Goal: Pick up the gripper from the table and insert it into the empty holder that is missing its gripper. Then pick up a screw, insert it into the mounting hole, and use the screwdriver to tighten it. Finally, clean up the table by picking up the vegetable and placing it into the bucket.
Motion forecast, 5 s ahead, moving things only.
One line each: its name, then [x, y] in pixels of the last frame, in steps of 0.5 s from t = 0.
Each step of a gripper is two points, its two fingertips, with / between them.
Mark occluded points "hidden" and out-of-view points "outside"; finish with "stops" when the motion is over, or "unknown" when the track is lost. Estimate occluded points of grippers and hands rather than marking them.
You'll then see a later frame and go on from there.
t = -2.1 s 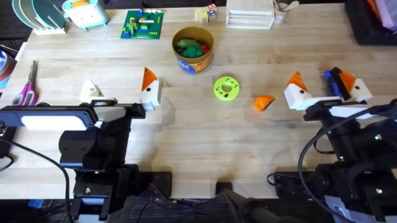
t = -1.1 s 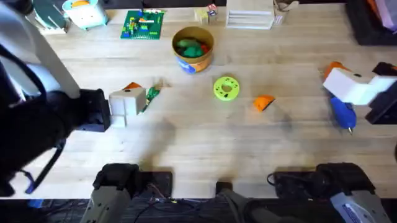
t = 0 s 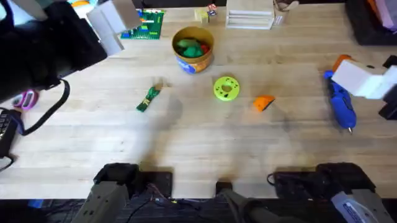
left gripper: [116, 40]/[133, 22] [132, 28]/[150, 10] [147, 49]/[178, 48] [161, 77]/[208, 99] [165, 84]/[215, 110] [164, 84]/[214, 109] [161, 81]/[212, 107] [163, 81]/[213, 109] stops
right gripper: [340, 57]/[391, 57] [340, 57]/[391, 57] [340, 57]/[391, 57] [340, 57]/[391, 57] [340, 57]/[391, 57] [340, 57]/[391, 57] [340, 57]/[391, 57] [322, 69]/[362, 68] [300, 84]/[326, 83] [279, 98]/[294, 95] [258, 108]/[273, 98]

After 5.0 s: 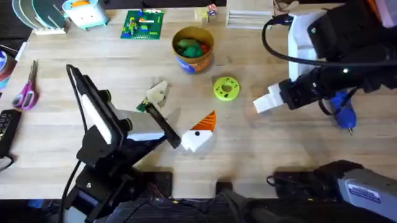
orange gripper fingertip: hidden [262, 102] [249, 89] [227, 74] [193, 93] [181, 96] [177, 94] [173, 97] [176, 99] [179, 101] [181, 101]
left gripper: [166, 81]/[215, 110] [166, 81]/[215, 110] [166, 81]/[215, 110] [166, 83]/[215, 109] [166, 85]/[215, 107] [166, 85]/[215, 107] [166, 83]/[214, 106] [163, 86]/[210, 104] [167, 88]/[214, 110] [172, 90]/[217, 116] [174, 90]/[219, 119]
right gripper: [258, 108]/[273, 98] [256, 106]/[266, 100] [246, 90]/[252, 88] [227, 73]/[231, 76] [195, 89]/[199, 96] [184, 90]/[190, 99] [182, 87]/[188, 97] [178, 92]/[185, 102] [180, 93]/[186, 103] stops

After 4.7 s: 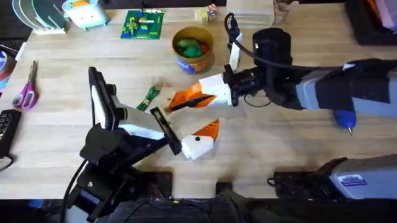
left gripper: [174, 90]/[219, 118] [174, 90]/[219, 119] [173, 90]/[218, 118] [174, 90]/[219, 119] [174, 90]/[220, 120] [174, 90]/[219, 119] [188, 92]/[219, 119] [199, 96]/[220, 122] stops
right gripper: [182, 95]/[188, 106] [181, 95]/[187, 106] [179, 94]/[185, 105] [178, 94]/[185, 105] [178, 94]/[184, 105] [177, 93]/[184, 105] [177, 93]/[185, 106] [178, 89]/[189, 105] [188, 89]/[200, 100] [201, 92]/[213, 96] [215, 95]/[226, 92]

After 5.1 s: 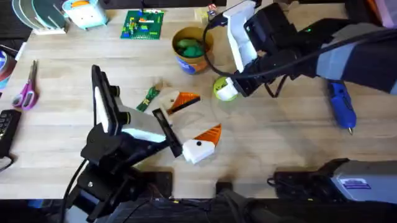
left gripper: [200, 97]/[221, 123] [200, 97]/[221, 123] [200, 97]/[221, 123] [200, 97]/[221, 123] [200, 97]/[221, 123] [202, 98]/[222, 125] [204, 100]/[223, 129] [205, 101]/[224, 131] stops
right gripper: [218, 96]/[228, 92] [220, 103]/[228, 93] [223, 97]/[227, 94] [224, 97]/[227, 94] [224, 91]/[227, 89] [214, 84]/[217, 81] [196, 76]/[200, 74] [187, 84]/[190, 82] [180, 94]/[184, 92] [175, 103]/[178, 101] [174, 103]/[178, 100]

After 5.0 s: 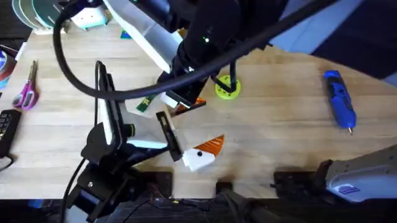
orange gripper fingertip: [189, 104] [189, 104] [189, 105] [194, 110] [198, 118] stops
small black screw: hidden hidden [177, 103] [181, 110] [184, 119] stops
left gripper: [207, 102]/[225, 134] [206, 102]/[225, 134] [207, 103]/[224, 133] [211, 109]/[220, 126] [214, 116]/[215, 118] stops
right gripper: [174, 103]/[178, 100] [189, 110]/[201, 95] [227, 122]/[244, 89] [270, 135]/[290, 87] [281, 129]/[301, 88] [302, 110]/[320, 85] [323, 91]/[340, 83] [330, 86]/[346, 83] [326, 90]/[343, 84] [322, 94]/[340, 86] [320, 94]/[339, 86]

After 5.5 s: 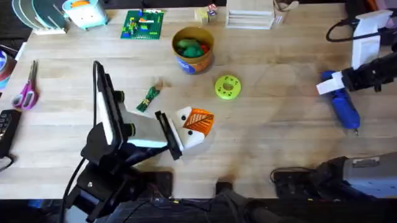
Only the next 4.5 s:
blue electric screwdriver: [341, 102] [341, 102] [341, 102] [340, 102] [344, 86] [342, 66] [294, 55] [246, 43] [209, 42] [195, 45]
left gripper: [213, 115]/[214, 116] [213, 115]/[214, 116] [213, 115]/[214, 116] [213, 115]/[214, 116] [213, 114]/[214, 116] [213, 114]/[214, 116] [213, 113]/[214, 115] [209, 108]/[210, 110] stops
right gripper: [318, 92]/[339, 85] [318, 91]/[339, 85] [320, 91]/[338, 85] [322, 89]/[338, 84] [330, 72]/[347, 69] [335, 50]/[353, 54] [287, 43]/[310, 37] [239, 32]/[263, 20] [199, 28]/[223, 10] [184, 30]/[208, 11]

